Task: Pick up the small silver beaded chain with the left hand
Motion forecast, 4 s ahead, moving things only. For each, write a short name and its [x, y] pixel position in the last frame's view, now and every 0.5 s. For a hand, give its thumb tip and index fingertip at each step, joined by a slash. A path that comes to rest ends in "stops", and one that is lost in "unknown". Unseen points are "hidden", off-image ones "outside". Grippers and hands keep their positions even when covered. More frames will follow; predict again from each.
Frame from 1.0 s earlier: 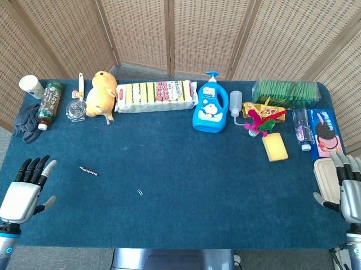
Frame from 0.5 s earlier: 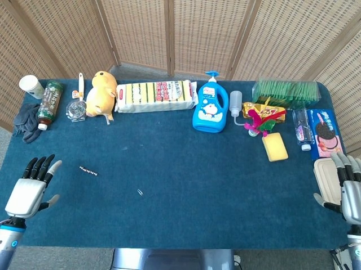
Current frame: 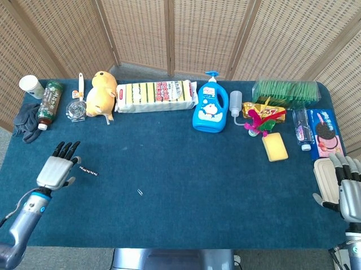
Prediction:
small silver beaded chain: [89, 171] [89, 171] [89, 171] [89, 171] [89, 171] [89, 171] [90, 168] [94, 163] [108, 163]
left robot hand: [74, 178]/[80, 161] [77, 173]/[81, 161] [80, 173]/[84, 162] [82, 171]/[86, 162] [83, 171]/[87, 164] [83, 170]/[87, 164] [83, 168]/[87, 161] [88, 163]/[94, 156] [106, 164]/[112, 159]

